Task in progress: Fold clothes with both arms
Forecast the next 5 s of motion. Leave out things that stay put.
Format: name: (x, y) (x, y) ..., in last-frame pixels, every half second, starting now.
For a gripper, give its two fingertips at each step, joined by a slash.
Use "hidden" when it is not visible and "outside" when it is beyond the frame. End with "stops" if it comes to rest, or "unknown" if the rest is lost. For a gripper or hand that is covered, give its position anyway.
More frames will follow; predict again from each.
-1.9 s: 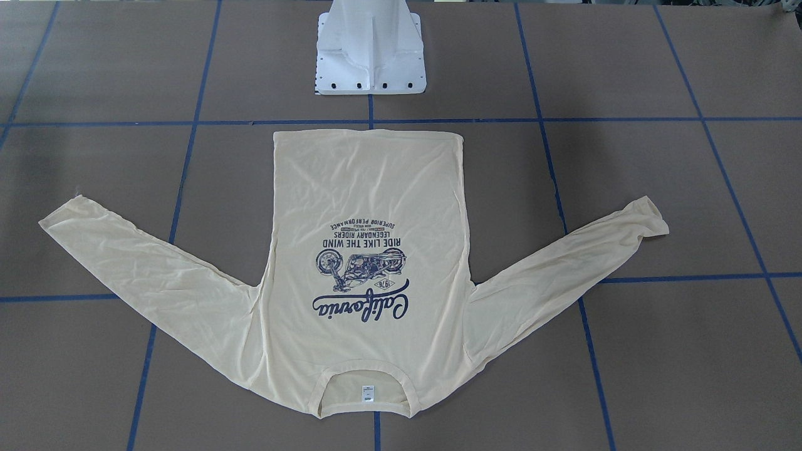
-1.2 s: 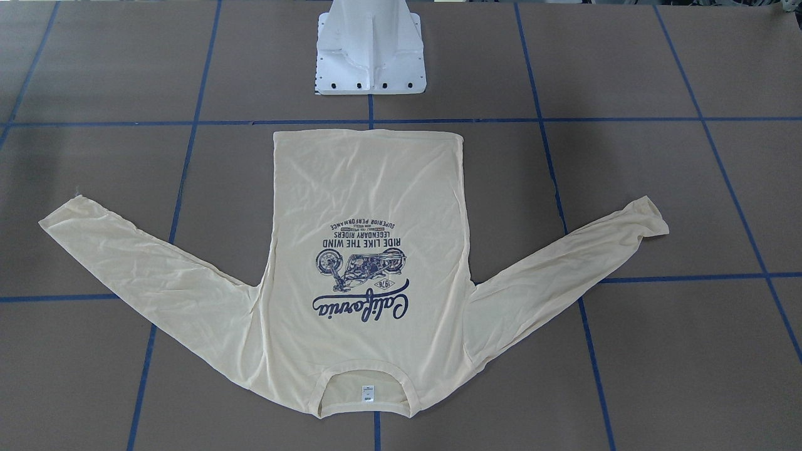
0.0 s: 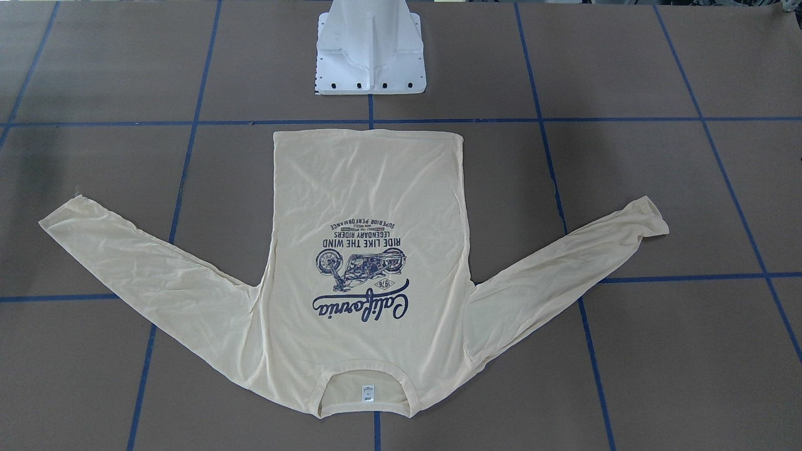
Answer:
cream long-sleeve printed shirt: (358, 274) (358, 274) (358, 274) (358, 274) (358, 274) (358, 274) (359, 274) (359, 274) (369, 276) (378, 277) (386, 276)
robot's right gripper: outside (28, 227)/outside (53, 226)/(18, 224) (59, 225)/(28, 223) (60, 225)/(31, 223) (57, 225)/(41, 224) (50, 223)/(50, 223) (66, 211)/(66, 211) (152, 250)/(151, 250) (245, 288)/(244, 287) (339, 287)/(339, 287)

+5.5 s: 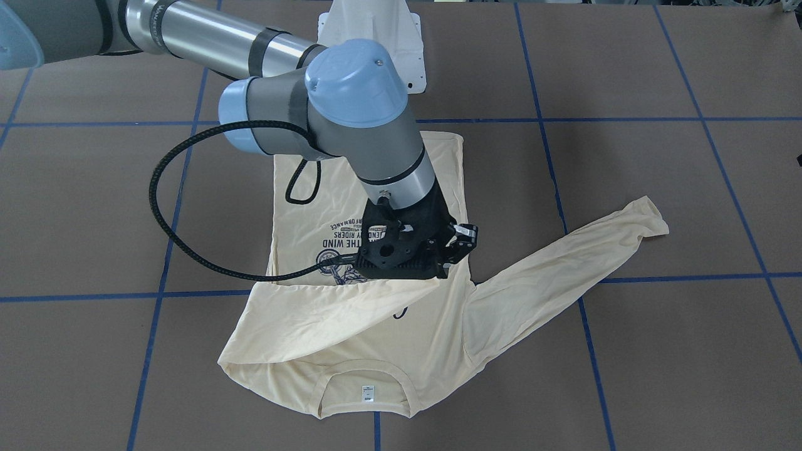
robot's left gripper: outside/(801, 164) outside/(800, 163) outside/(801, 163) outside/(799, 164) (793, 193)/(747, 180) (745, 202)/(700, 193) (721, 220)/(682, 208) (695, 223)/(661, 213) (684, 229)/(653, 220) (675, 233)/(648, 224) (667, 230)/(646, 224)
robot's right gripper: (442, 273)/(442, 273) (476, 253)/(475, 253) (483, 250)/(479, 251) (514, 239)/(462, 244) (402, 236)/(351, 235) (279, 241)/(235, 233) (238, 244)/(198, 235) (232, 244)/(191, 234) stops

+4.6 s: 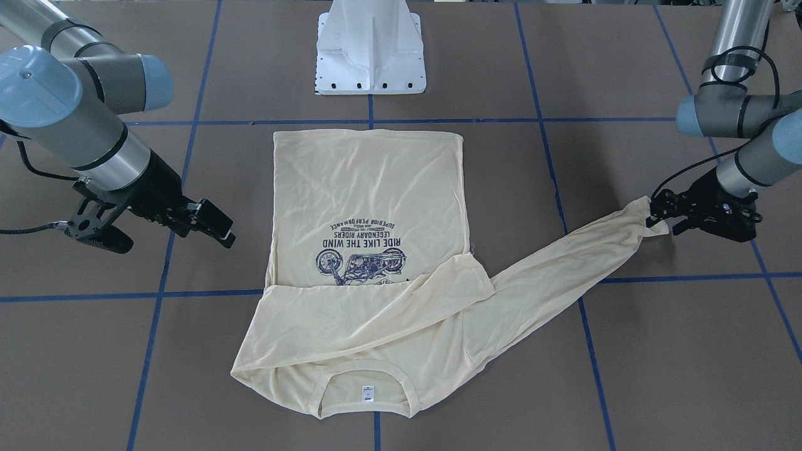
cream long-sleeve printed shirt: (396, 276) (396, 276) (395, 276) (394, 276) (385, 277) (379, 277) (372, 277) stops
robot's left gripper: (673, 232)/(647, 224) (666, 230)/(646, 224) (650, 213)/(649, 212) (635, 197)/(634, 196) (541, 220)/(540, 220) (461, 242)/(460, 241) (375, 259)/(374, 259) (317, 261)/(316, 261) (311, 270)/(309, 270) (287, 282)/(285, 281) (288, 288)/(259, 286)
robot's right gripper: (231, 243)/(190, 234) (231, 243)/(190, 234) (229, 242)/(188, 233) (212, 238)/(171, 228) (171, 241)/(129, 233) (144, 247)/(103, 237) (120, 252)/(78, 242) (117, 256)/(75, 245) (112, 257)/(70, 246) (89, 256)/(48, 244) (85, 255)/(44, 243)

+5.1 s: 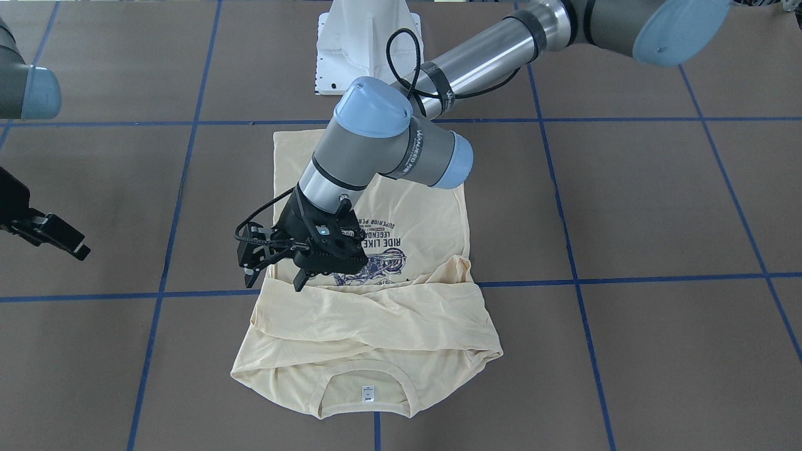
robot's left gripper: (291, 287)/(256, 284) (354, 256)/(306, 246) (460, 213)/(417, 196) (530, 185)/(487, 171) (558, 178)/(514, 165) (559, 175)/(514, 162) (559, 176)/(514, 163) (559, 177)/(514, 165) (559, 176)/(514, 164) (559, 176)/(514, 163) (551, 179)/(509, 171)
robot's right gripper: (85, 255)/(44, 243) (135, 256)/(99, 239) (241, 214)/(209, 197) (284, 164)/(258, 149) (289, 142)/(266, 127) (285, 141)/(265, 127) (288, 140)/(267, 126) (288, 139)/(268, 127) (286, 139)/(271, 130) (279, 136)/(279, 136) (277, 130)/(277, 130)

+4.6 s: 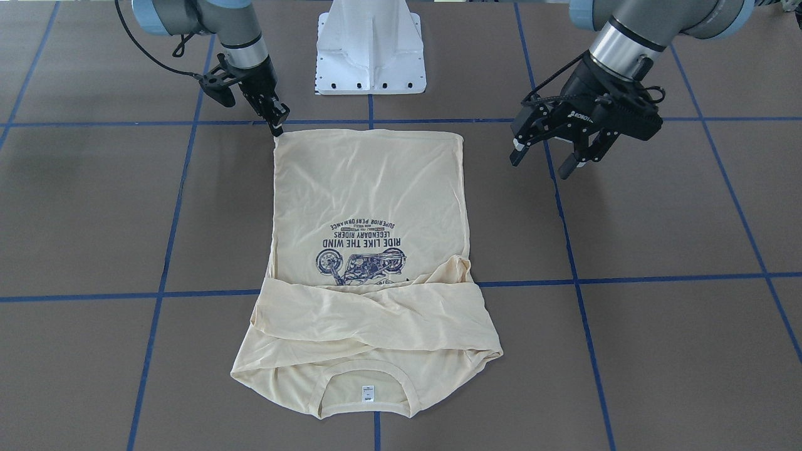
cream long-sleeve printed shirt: (368, 277) (368, 276) (367, 275) (367, 274) (367, 274) (366, 272) (365, 268) (364, 264) (364, 246) (366, 226) (369, 253)
robot's left gripper: (559, 176)/(514, 164) (545, 176)/(503, 170) (494, 152)/(460, 154) (465, 131)/(440, 135) (462, 132)/(441, 136) (461, 136)/(444, 139) (453, 140)/(453, 140) (452, 129)/(451, 129) (442, 83)/(442, 83) (444, 80)/(444, 80) (468, 144)/(468, 144)
robot's right gripper: (278, 135)/(278, 135) (276, 127)/(276, 127) (270, 121)/(270, 121) (270, 120)/(270, 120) (270, 119)/(270, 119) (270, 119)/(270, 119) (269, 119)/(269, 119) (267, 112)/(267, 112) (260, 93)/(260, 93) (253, 96)/(253, 96) (251, 159)/(251, 159)

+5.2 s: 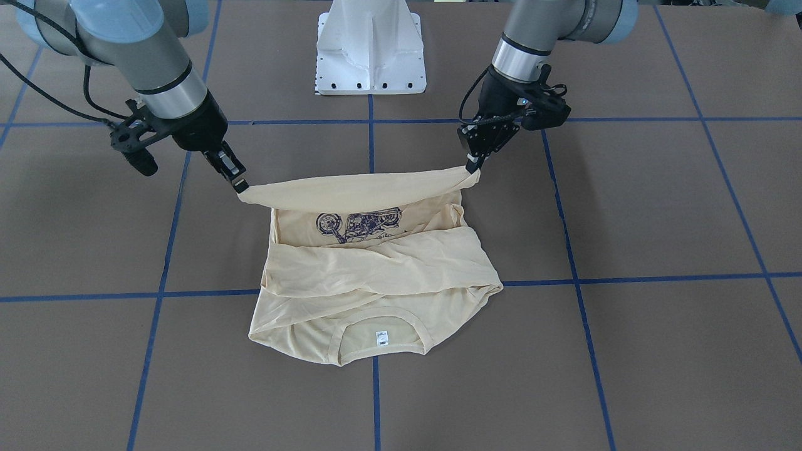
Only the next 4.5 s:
robot's left gripper: (472, 171)/(472, 171) (478, 215)/(478, 215) (488, 261)/(488, 261) (487, 282)/(487, 282) (488, 299)/(488, 299) (492, 301)/(491, 302) (501, 306)/(494, 309) (518, 315)/(507, 318) (522, 292)/(509, 295) (530, 282)/(516, 284)
robot's right gripper: (244, 189)/(244, 189) (242, 256)/(242, 256) (239, 303)/(239, 303) (250, 314)/(250, 314) (251, 316)/(251, 316) (252, 319)/(252, 319) (255, 327)/(252, 324) (262, 340)/(234, 316) (264, 275)/(238, 253) (269, 235)/(247, 215)

